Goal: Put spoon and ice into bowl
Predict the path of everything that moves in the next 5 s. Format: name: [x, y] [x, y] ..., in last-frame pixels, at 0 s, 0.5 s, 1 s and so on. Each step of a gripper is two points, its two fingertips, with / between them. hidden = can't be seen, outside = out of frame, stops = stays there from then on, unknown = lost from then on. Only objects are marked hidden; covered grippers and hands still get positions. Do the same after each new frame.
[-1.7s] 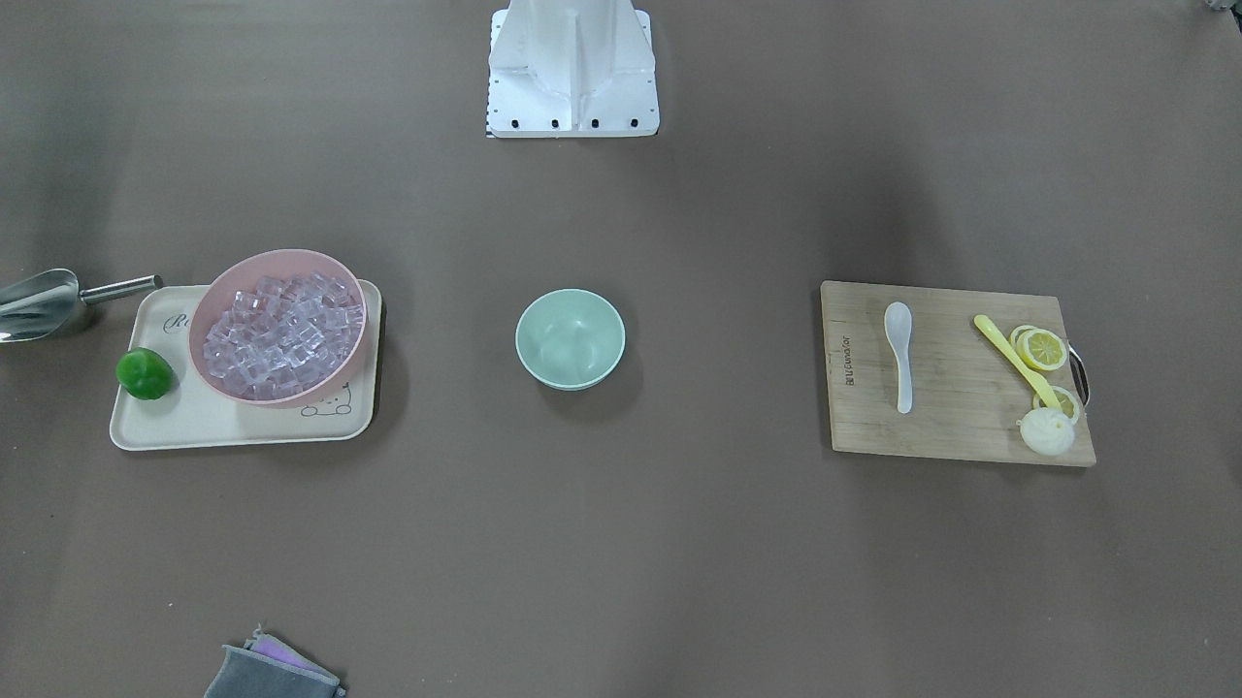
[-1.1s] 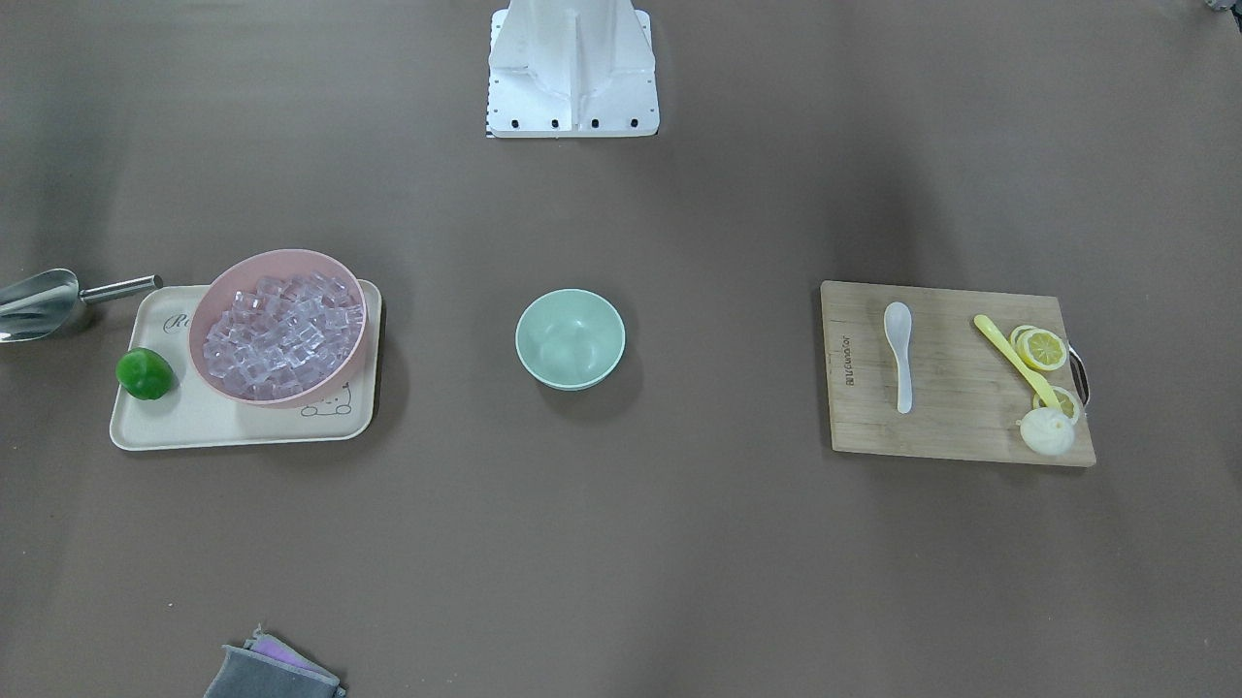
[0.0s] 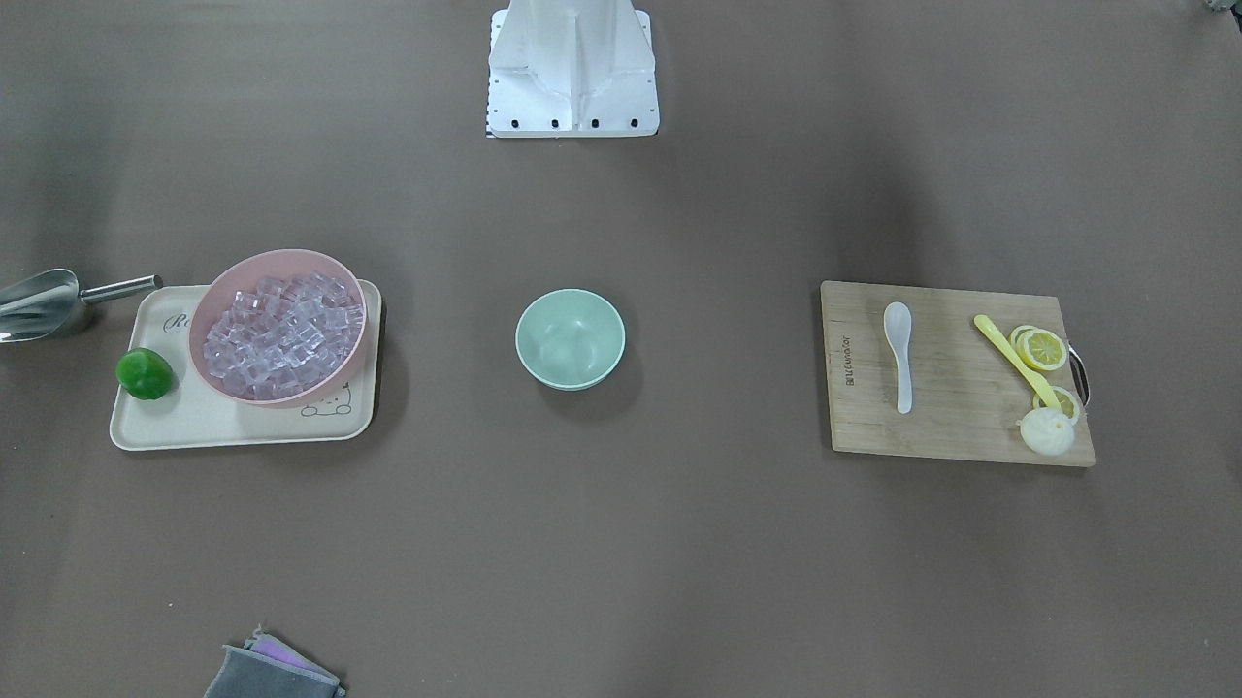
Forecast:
clear ice cube: [310, 310] [310, 310] [310, 310] [310, 310] [310, 310] [310, 310] [310, 310] [310, 310] [341, 308] [449, 300] [527, 301]
robot's left gripper: outside outside outside [1239, 300]/[1174, 283] [1136, 327]/[1070, 316] [1023, 344]/[956, 336] [994, 344]/[928, 337] [981, 335]/[916, 330] [977, 334]/[912, 329] [968, 336]/[903, 331] [951, 336]/[887, 332]
robot's right gripper: outside outside outside outside [116, 288]/[38, 313] [277, 297]/[208, 319] [330, 296]/[276, 312] [328, 305]/[289, 316] [329, 299]/[311, 305] [444, 296]/[425, 301] [553, 306]/[534, 309]

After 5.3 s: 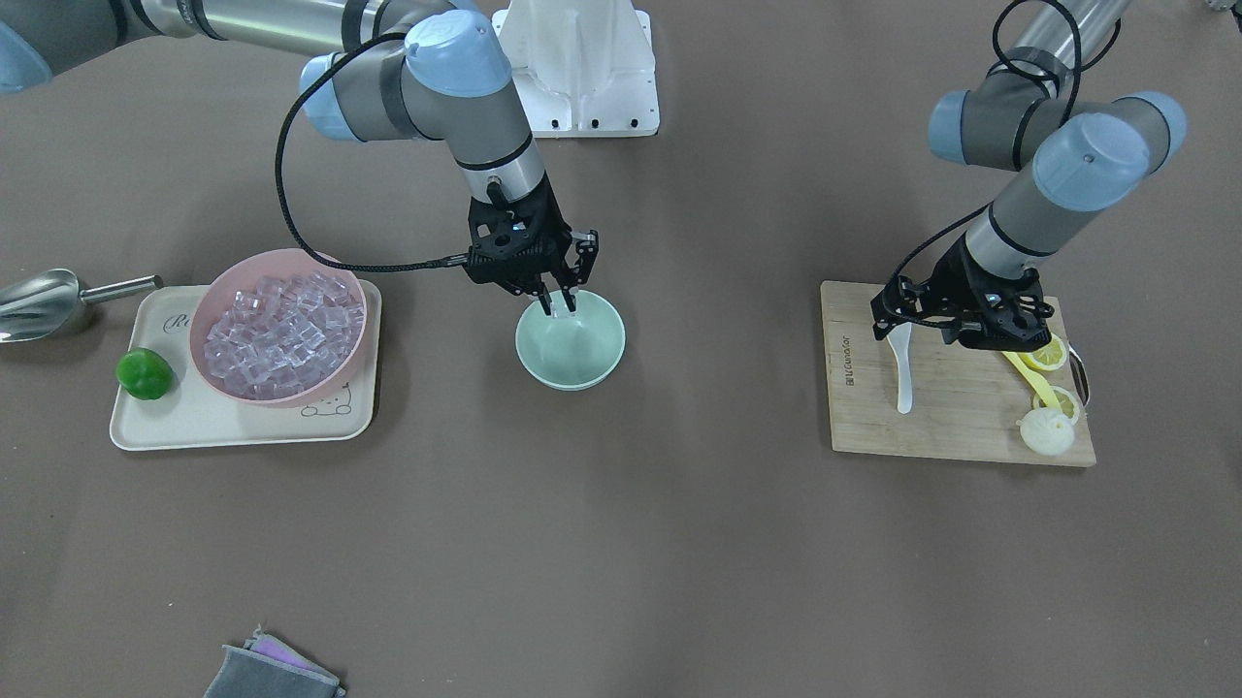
white spoon: [898, 353] [898, 353] [898, 353] [887, 352] [804, 349] [722, 345] [654, 348] [596, 357] [587, 357] stops
clear ice cube: [559, 306] [560, 325] [562, 344] [563, 361] stops
robot's left gripper: [942, 339]/[879, 335] [926, 352]/[866, 348] [922, 355]/[868, 352] [905, 359]/[885, 357] [883, 360]/[878, 360] [758, 353]/[754, 353] [606, 337]/[602, 337] [610, 350]/[568, 344] [753, 363]/[685, 348] [995, 366]/[925, 348] [1221, 309]/[1149, 301]
robot's right gripper: [570, 311]/[551, 314] [581, 314]/[562, 317] [601, 303]/[542, 314] [602, 291]/[534, 305] [578, 278]/[509, 294] [428, 288]/[354, 305] [208, 307]/[127, 330] [153, 305]/[71, 329] [85, 304]/outside outside outside

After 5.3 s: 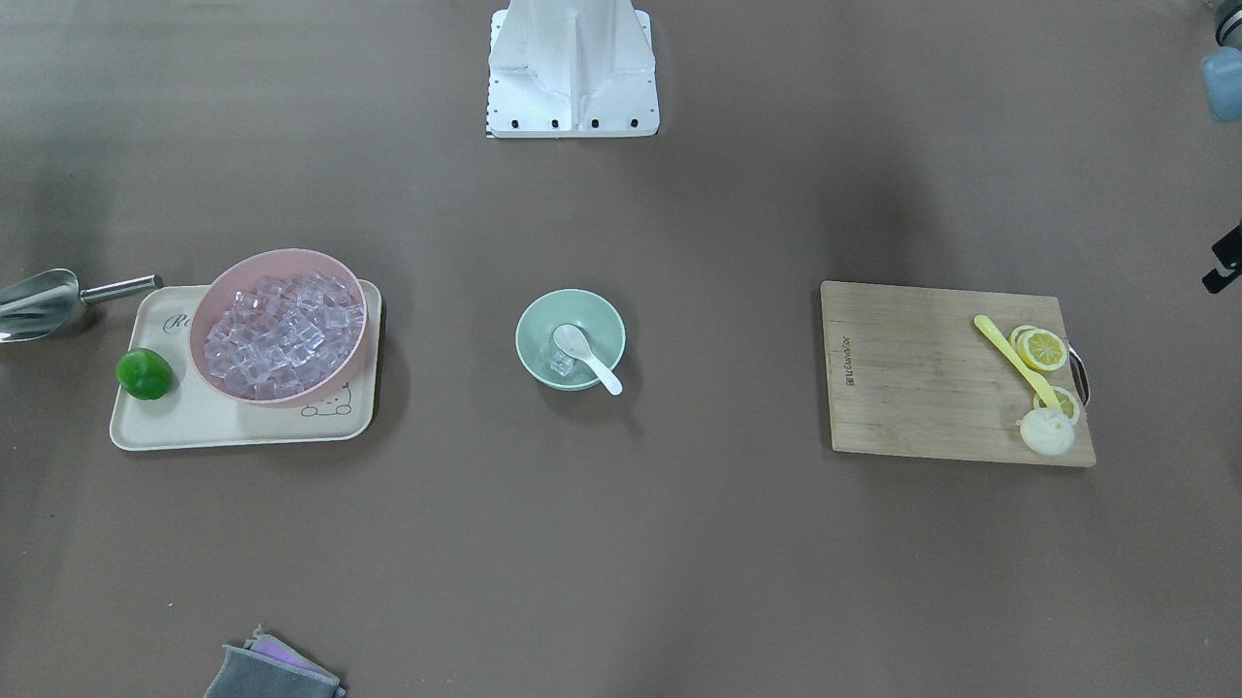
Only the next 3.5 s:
robot's left gripper: outside/[1207, 289] outside/[1240, 277] outside outside outside outside stops

